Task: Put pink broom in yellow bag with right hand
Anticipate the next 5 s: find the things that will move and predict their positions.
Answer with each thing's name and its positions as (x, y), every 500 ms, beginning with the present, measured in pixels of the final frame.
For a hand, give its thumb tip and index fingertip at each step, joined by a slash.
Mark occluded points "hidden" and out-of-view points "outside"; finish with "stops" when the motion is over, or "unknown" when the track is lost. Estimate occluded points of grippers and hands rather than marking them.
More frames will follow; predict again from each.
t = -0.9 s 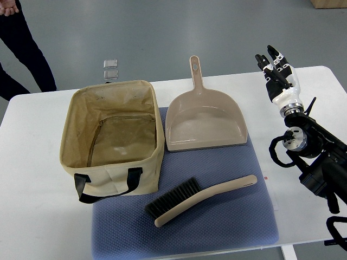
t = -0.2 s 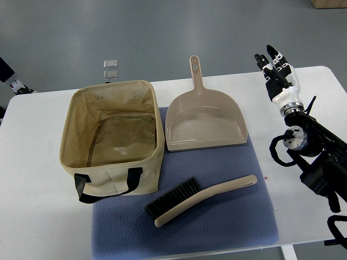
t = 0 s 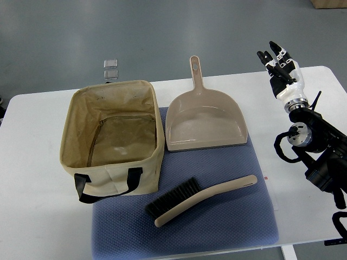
right robot hand: (267, 65)/(259, 52) (252, 31)/(263, 11) (235, 22)/(245, 0) (231, 62)/(214, 40) (233, 108)/(213, 90) (236, 154)/(212, 139) (236, 177)/(211, 163) (236, 184)/(211, 170) (235, 191)/(211, 178) (237, 192)/(214, 179) (236, 189)/(216, 179)

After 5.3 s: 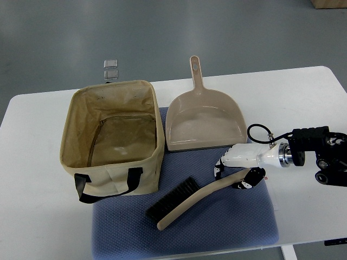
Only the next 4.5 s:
pink hand broom with black bristles: (196, 198) (196, 202) (200, 192) (208, 167) (222, 119) (203, 75) (151, 82) (119, 111) (121, 125) (119, 126)
right robot hand: (233, 186)/(217, 179) (232, 184)/(219, 178) (233, 168)/(221, 163) (240, 141)/(228, 137) (259, 95)/(246, 90) (243, 51)/(230, 45) (188, 57)/(176, 51) (150, 82)/(136, 73) (157, 81)/(141, 64) (167, 67)/(155, 45)

